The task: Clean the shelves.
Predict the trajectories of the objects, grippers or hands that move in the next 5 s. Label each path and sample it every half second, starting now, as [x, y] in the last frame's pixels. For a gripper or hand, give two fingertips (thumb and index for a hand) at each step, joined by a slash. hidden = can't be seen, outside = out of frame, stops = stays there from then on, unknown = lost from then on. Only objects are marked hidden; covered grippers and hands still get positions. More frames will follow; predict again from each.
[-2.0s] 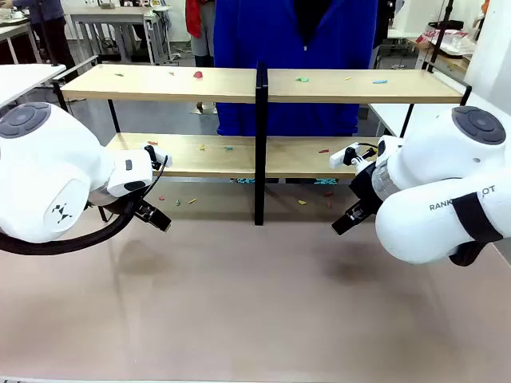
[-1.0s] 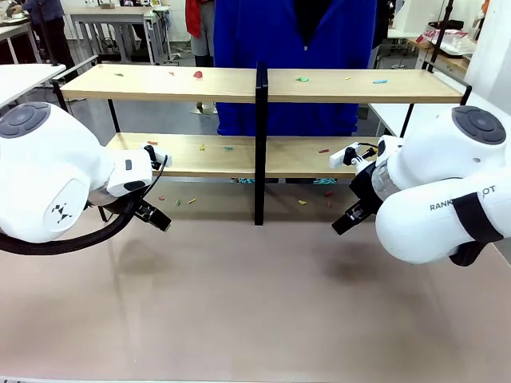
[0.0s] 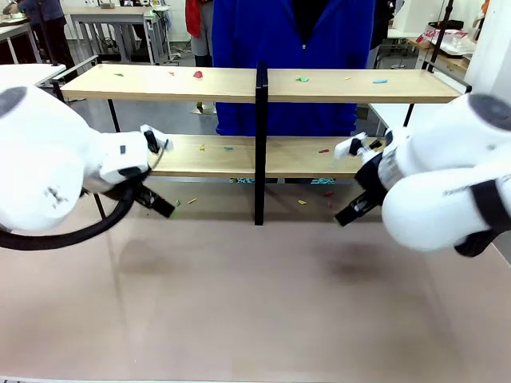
turquoise microfiber duster: [317, 177] [316, 177] [313, 176] [310, 145] [292, 63] [304, 7] [325, 1] [342, 8] [355, 17] [358, 22] [359, 24]
hand on the right: outside outside outside [321, 107]/[317, 125] [312, 46]/[300, 57] [322, 2]/[309, 5] [336, 0]/[329, 2] outside outside [332, 4]/[325, 13] [333, 4]/[325, 12]
robot's left gripper: [173, 214]/[146, 197] [81, 133]/[64, 109] outside [1, 110]/outside outside stops
robot's right gripper: [366, 202]/[338, 220] [452, 118]/[422, 138] outside/[496, 128] [506, 123]/[481, 141] [492, 131]/[469, 149] [482, 135]/[459, 154] [480, 136]/[458, 155] [457, 133]/[438, 145] [463, 95]/[442, 101] [483, 79]/[463, 83] [509, 76]/[488, 75]

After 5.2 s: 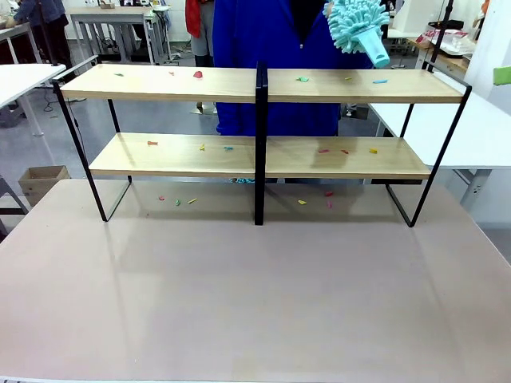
turquoise microfiber duster: [360, 24] [362, 25] [361, 26] [359, 26] [357, 25] [357, 23] [357, 23] [359, 23] [368, 20] [393, 17] [468, 28]
turquoise microfiber duster: [244, 177] [244, 177] [244, 177] [244, 177] [244, 177] [244, 177] [244, 177] [245, 177] [249, 177] [256, 177] hidden
hand on the right: [333, 3]/[326, 12] [334, 4]/[327, 12] [335, 4]/[327, 13] [334, 4]/[327, 13] [332, 3]/[326, 11] [331, 2]/[325, 10] [332, 2]/[326, 10] [335, 3]/[329, 10] [338, 36]/[335, 44] [344, 119]/[347, 128] [340, 171]/[345, 176]
robot's right gripper: outside/[499, 72] outside/[503, 70] outside/[503, 70] [452, 52]/[443, 20] [436, 54]/[425, 18] [378, 55]/[365, 12] [369, 45]/[361, 20] [365, 44]/[360, 29] [364, 41]/[363, 36] [398, 30]/[397, 24] outside

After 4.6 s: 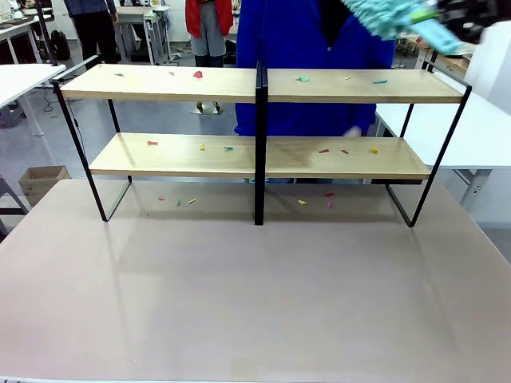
turquoise microfiber duster: [398, 17] [485, 30] [499, 14] [493, 20] [492, 21] [492, 21] [484, 48] [430, 162] [384, 219] [329, 239] [373, 212]
turquoise microfiber duster: [257, 177] hidden hidden hidden [271, 157] [296, 149] [284, 138] [251, 110] [239, 107] [244, 118] [237, 121]
hand on the left: outside [244, 180]/[238, 183] outside [240, 180]/[233, 183] outside [278, 136]/[273, 144] [262, 128]/[257, 136] [236, 92]/[230, 99] [235, 73]/[228, 79] [244, 75]/[237, 81] [242, 79]/[235, 85]
hand on the right: [345, 136]/[350, 145] [339, 180]/[343, 184] [340, 180]/[347, 184] [337, 180]/[343, 184] [300, 176]/[302, 182] outside [302, 134]/[305, 143] outside outside outside outside
robot's right gripper: [426, 28]/[425, 21] outside outside outside outside outside outside outside [504, 198]/[507, 199] [360, 230]/[359, 231] [413, 211]/[411, 211]

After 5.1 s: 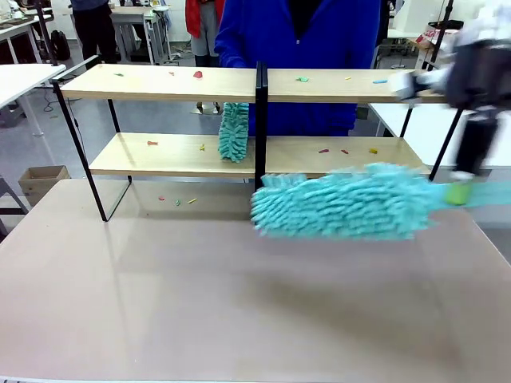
turquoise microfiber duster: [398, 199] [454, 211] [425, 210] [357, 220] [302, 227] [273, 228] [250, 233] [244, 229] [237, 222] [225, 216] [206, 211]
turquoise microfiber duster: [235, 121] [210, 117] [186, 115] [165, 115] [150, 116] [137, 117] [169, 110] [219, 128] hidden hidden hidden
orange paper scrap: [152, 144] [152, 144] [146, 143] [130, 142] [117, 157] [109, 184] [108, 189] stops
hand on the left: [240, 80]/[233, 86] [224, 78]/[217, 84] outside outside outside outside [202, 97]/[196, 105] [214, 113]/[208, 121] outside outside outside
robot's right gripper: [454, 204]/[452, 204] outside outside [375, 218]/[372, 218] [359, 224]/[356, 225] [309, 236]/[305, 236] [271, 246]/[266, 247] [271, 247]/[267, 247] [255, 240]/[250, 240] [243, 240]/[238, 239] [219, 226]/[214, 226]

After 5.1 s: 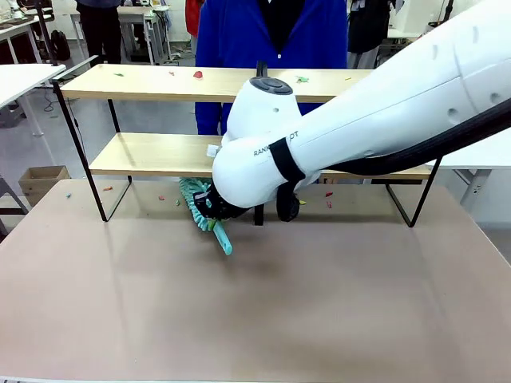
turquoise microfiber duster: [202, 210] [185, 213] [178, 233] [174, 247] [178, 224] [239, 238] [329, 205] [443, 89] [441, 92] [489, 31] hidden
turquoise microfiber duster: hidden hidden hidden [288, 12] [250, 30] [227, 39] [201, 43] [164, 41] [132, 42] [116, 42] [114, 42]
dark green paper scrap: [119, 75] [119, 75] [119, 75] [119, 75] [119, 75] [119, 75] [119, 75] [119, 75] hidden [83, 199] [83, 199]
small salmon paper scrap: [171, 73] [171, 73] [171, 73] [171, 73] [171, 73] [171, 73] [171, 73] hidden hidden hidden [120, 199]
red paper scrap: [198, 75] [198, 75] [198, 75] [198, 75] [198, 75] [197, 75] [179, 75] [135, 74] hidden [112, 197] [112, 197]
pink paper scrap: [161, 198] [155, 200] [120, 233] [86, 265] stops
green paper scrap: [177, 203] hidden hidden [112, 281] [112, 295] stops
hand on the left: outside outside outside [261, 11]/[258, 27] [243, 7]/[233, 23] [227, 9]/[215, 21] [209, 11]/[196, 18] [184, 11]/[174, 14] [163, 18]/[155, 18] [152, 23]/[144, 20] [151, 23]/[143, 21]
robot's right gripper: [216, 226]/[211, 226] [198, 232]/[193, 232] [199, 238]/[194, 239] [214, 256]/[212, 259] [224, 240]/[222, 241] [276, 245]/[274, 246] [370, 264]/[369, 265] [473, 139]/[473, 135] [468, 148]/[468, 145] outside outside

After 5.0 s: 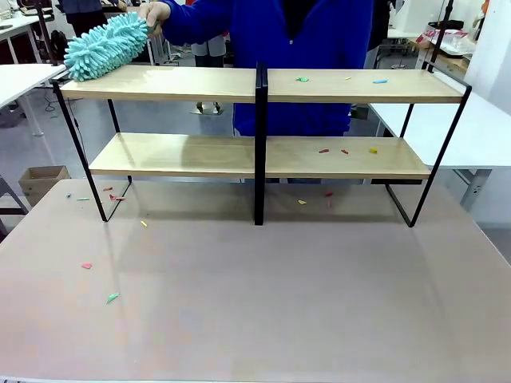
turquoise microfiber duster: hidden [508, 4] hidden [488, 15] [419, 41] [373, 47] [355, 54] [369, 67] [477, 76] [474, 48] [479, 40]
turquoise microfiber duster: [114, 42] [138, 44] [210, 55] [236, 128] hidden hidden [232, 179] [241, 169] [257, 121] [283, 105] [284, 120]
light green paper scrap: [303, 80] [303, 80] [303, 80] [303, 80] [303, 80] [303, 80] hidden hidden hidden [448, 85] [448, 85]
thin yellow paper scrap: [347, 78] [347, 78] [347, 78] [347, 78] hidden [347, 78] hidden hidden hidden [446, 212] [446, 212]
hand on the left: [151, 23]/[143, 21] [167, 27]/[158, 24] [211, 43]/[203, 48] [219, 120]/[213, 128] [223, 163]/[219, 168] [224, 179]/[220, 183] outside [229, 140]/[222, 147] [240, 107]/[232, 107] [255, 67]/[248, 73] [286, 75]/[279, 81]
robot's right gripper: outside outside outside outside [451, 56]/[447, 56] [429, 61]/[425, 61] [380, 57]/[374, 58] [401, 74]/[394, 75] outside/[504, 85] [505, 56]/[495, 56] outside/[504, 48]

